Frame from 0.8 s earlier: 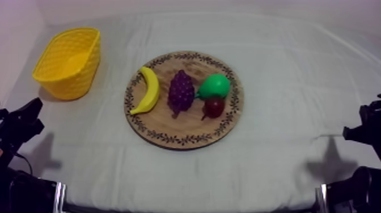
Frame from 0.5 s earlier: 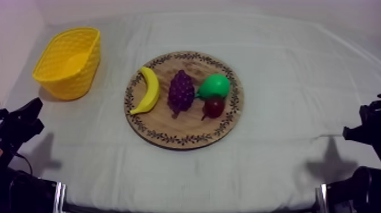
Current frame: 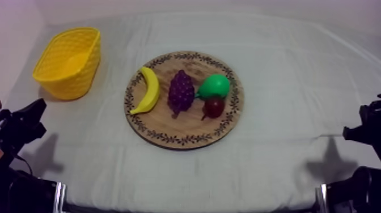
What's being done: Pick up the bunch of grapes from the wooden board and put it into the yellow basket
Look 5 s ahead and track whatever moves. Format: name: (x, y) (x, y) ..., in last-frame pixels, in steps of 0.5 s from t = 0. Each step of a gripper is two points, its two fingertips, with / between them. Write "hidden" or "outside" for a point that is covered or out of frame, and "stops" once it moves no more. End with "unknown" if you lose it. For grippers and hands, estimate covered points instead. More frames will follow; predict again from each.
purple bunch of grapes: (181, 93) (181, 93) (181, 93) (181, 93) (181, 93) (181, 93) (181, 93) (181, 93) (181, 93) (180, 93) (181, 78)
robot's left gripper: (44, 107)/(44, 107) (48, 108)/(48, 108) (37, 86)/(37, 86) (47, 55)/(47, 55) (113, 51)/(113, 51) (167, 58)/(175, 59) (155, 59)/(195, 63) (153, 77)/(196, 84) (158, 82)/(197, 88) (160, 86)/(194, 92) (166, 81)/(192, 87)

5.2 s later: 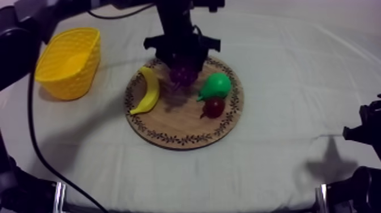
purple bunch of grapes: (184, 68) (166, 30) (115, 31) (64, 32) (64, 50) (73, 66) (73, 69) stops
robot's left gripper: (169, 65)/(196, 71) (150, 28)/(180, 30) (87, 21)/(113, 19) (43, 30)/(66, 24) (52, 55)/(74, 51) (47, 54)/(78, 47) (37, 47)/(64, 40) (35, 71)/(41, 71) (41, 110)/(41, 110) (40, 110)/(40, 110) unknown

